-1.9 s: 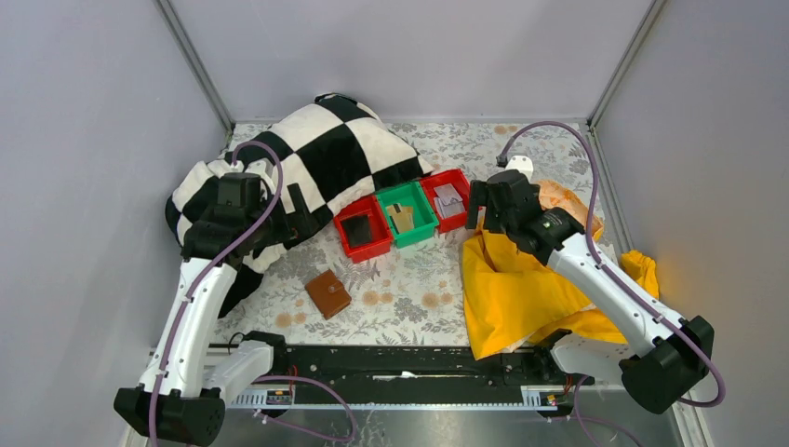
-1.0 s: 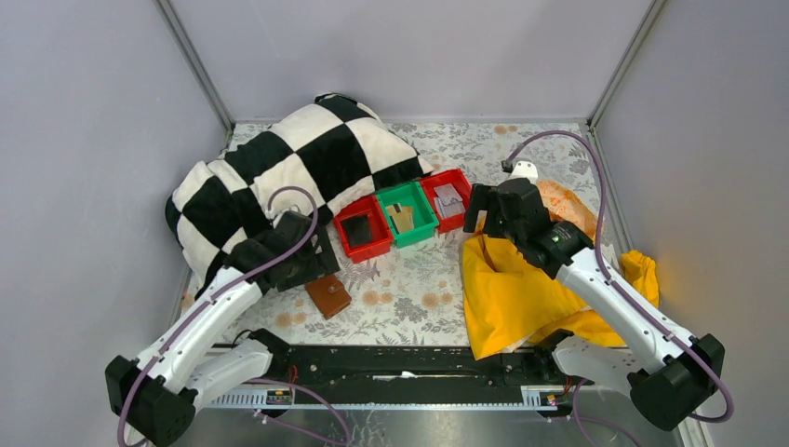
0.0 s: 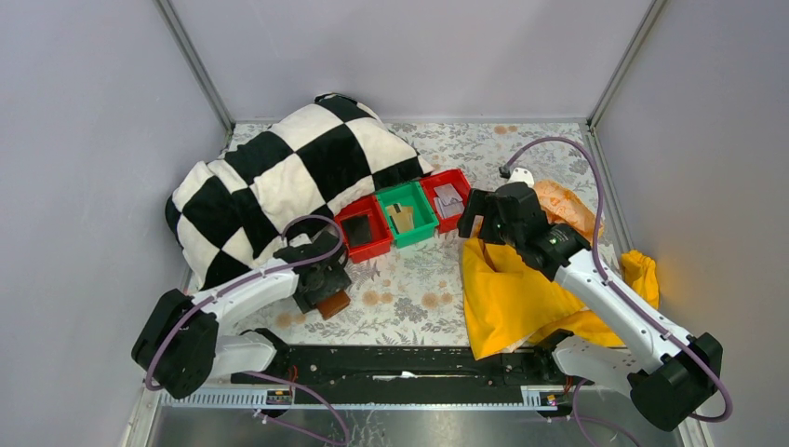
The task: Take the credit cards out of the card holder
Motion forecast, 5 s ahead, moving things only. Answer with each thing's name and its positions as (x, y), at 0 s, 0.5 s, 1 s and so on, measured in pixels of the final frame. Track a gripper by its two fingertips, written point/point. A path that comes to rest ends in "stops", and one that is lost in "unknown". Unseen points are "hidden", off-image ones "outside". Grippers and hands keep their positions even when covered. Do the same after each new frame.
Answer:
brown leather card holder: (328, 295) (357, 305) (384, 311) (385, 311) (385, 311) (385, 311) (385, 311) (387, 310) (367, 306) (370, 307) (380, 306)
robot's left gripper: (316, 305)/(342, 288) (344, 310)/(369, 303) (373, 300)/(408, 300) (328, 310)/(362, 299) (322, 307)/(355, 294) (323, 308)/(356, 295) (326, 310)/(358, 297) (329, 313)/(362, 302) (324, 290)/(359, 282) (320, 289)/(355, 281) (324, 293)/(359, 285)
robot's right gripper: (459, 222)/(494, 226) (459, 222)/(495, 226) (461, 243)/(495, 248) (404, 296)/(437, 291) (380, 309)/(399, 304) (378, 309)/(395, 306) (393, 307)/(396, 307) (405, 303)/(407, 303) (382, 292)/(383, 291) (393, 291)/(394, 290) (436, 295)/(436, 294)

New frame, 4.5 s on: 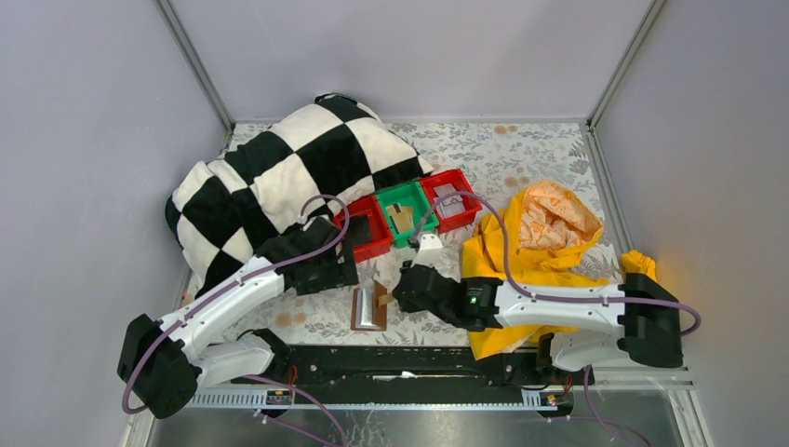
brown leather card holder: (370, 307) (381, 306) (392, 305) (396, 305) stops
robot's left gripper: (320, 290)/(355, 282) (324, 293)/(359, 285) (325, 293)/(360, 286) (327, 293)/(361, 285) (330, 293)/(364, 286) (343, 295)/(376, 288) (364, 304)/(393, 297) (382, 308)/(408, 300) (416, 316)/(437, 308) (418, 317)/(439, 308) (412, 301)/(433, 293)
robot's right gripper: (396, 290)/(396, 290) (437, 295)/(438, 295) (446, 301)/(450, 301) (437, 293)/(449, 292) (418, 286)/(446, 283) (411, 291)/(441, 287) (428, 304)/(459, 301) (428, 304)/(459, 301) (435, 304)/(466, 303) (445, 294)/(468, 297) (438, 293)/(448, 293)

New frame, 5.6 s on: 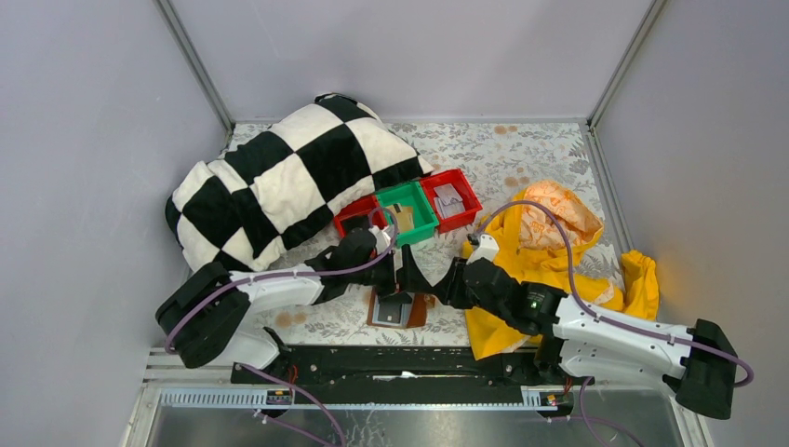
robot's left gripper: (414, 301)/(434, 292) (420, 301)/(440, 290) (423, 292)/(443, 282) (415, 294)/(438, 284) (393, 269)/(419, 262) (365, 292)/(387, 286) (373, 299)/(386, 295) (373, 300)/(388, 295) (378, 296)/(390, 292) (390, 293)/(400, 288) (389, 298)/(395, 295)
robot's right gripper: (432, 288)/(440, 288) (441, 291)/(449, 292) (430, 296)/(439, 296) (427, 313)/(435, 314) (426, 314)/(434, 315) (424, 305)/(430, 306) stops

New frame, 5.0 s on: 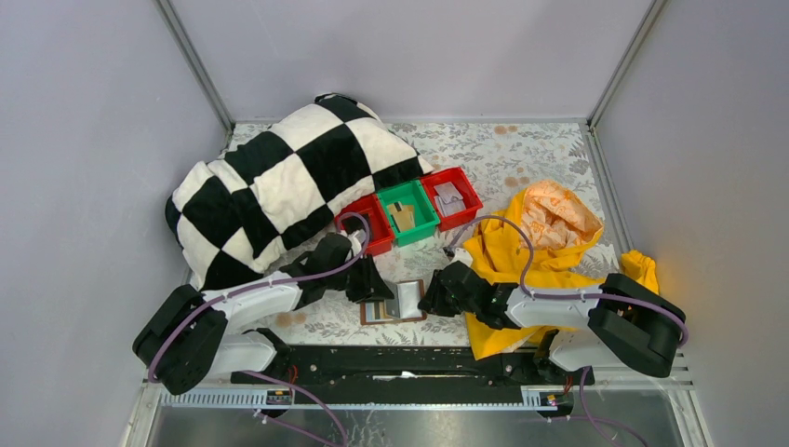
robot's left gripper: (389, 298)/(394, 296) (385, 302)/(385, 302) (383, 301)/(383, 301) (381, 300)/(381, 300) (368, 299)/(375, 297) (365, 297)/(369, 296) (369, 296)/(372, 296) stops
robot's right gripper: (419, 305)/(425, 305) (426, 304)/(442, 305) (397, 291)/(411, 291) (396, 302)/(406, 304) (398, 299)/(408, 301) (390, 295)/(399, 296) (388, 296)/(396, 298) (394, 300)/(398, 302) (396, 302)/(396, 302) (399, 302)/(399, 302) (406, 302)/(406, 302)

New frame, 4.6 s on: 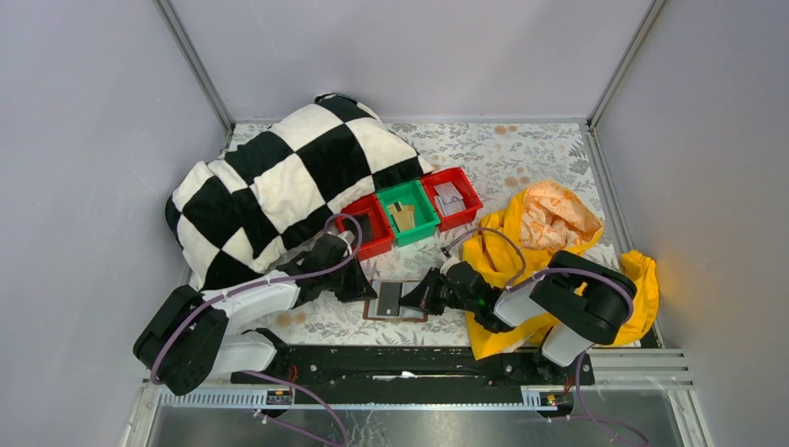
brown leather card holder: (396, 300) (403, 301) (406, 300) (407, 299) (409, 299) (414, 301) (415, 301) (411, 299) (405, 297) stops
black credit card: (390, 299) (396, 299) (399, 298) (400, 298) (401, 298) (407, 301) (408, 301) (403, 299) stops
robot's left gripper: (375, 296)/(376, 295) (371, 300)/(372, 300) (369, 291)/(372, 291) (388, 289)/(391, 288) (388, 291)/(390, 291) (389, 292)/(390, 292) (381, 298)/(383, 297) (389, 291)/(394, 290) stops
robot's right gripper: (400, 301)/(400, 301) (407, 302)/(407, 302) (411, 301)/(411, 301) (411, 300)/(411, 300) (412, 300)/(412, 300) (418, 301)/(418, 301) (421, 304)/(421, 304) (417, 302)/(417, 302) (409, 298)/(409, 298) (405, 294)/(405, 294) (410, 298)/(410, 298)

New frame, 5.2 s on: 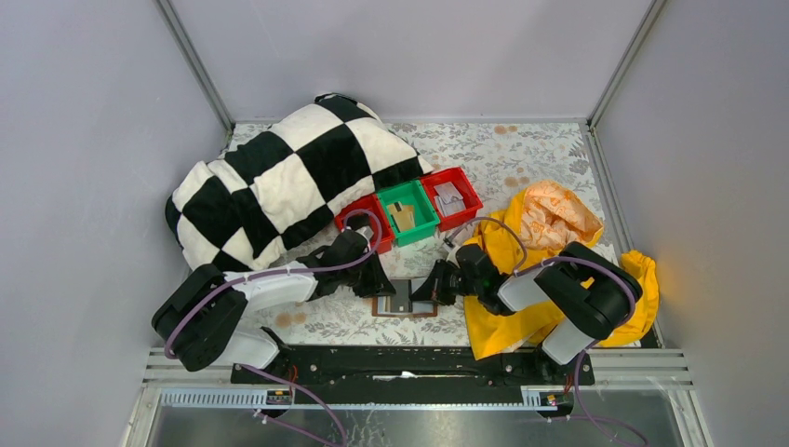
black credit card: (401, 295) (406, 294) (414, 293) (419, 293) (418, 291) (416, 289) stops
robot's right gripper: (412, 298)/(412, 298) (417, 296)/(417, 296) (425, 292)/(425, 292) (429, 293)/(429, 293) (427, 290)/(427, 290) (424, 290)/(425, 290) (417, 284)/(421, 286) (416, 286)/(422, 288) (414, 283)/(420, 286) (413, 282)/(418, 285) (410, 287)/(412, 288)

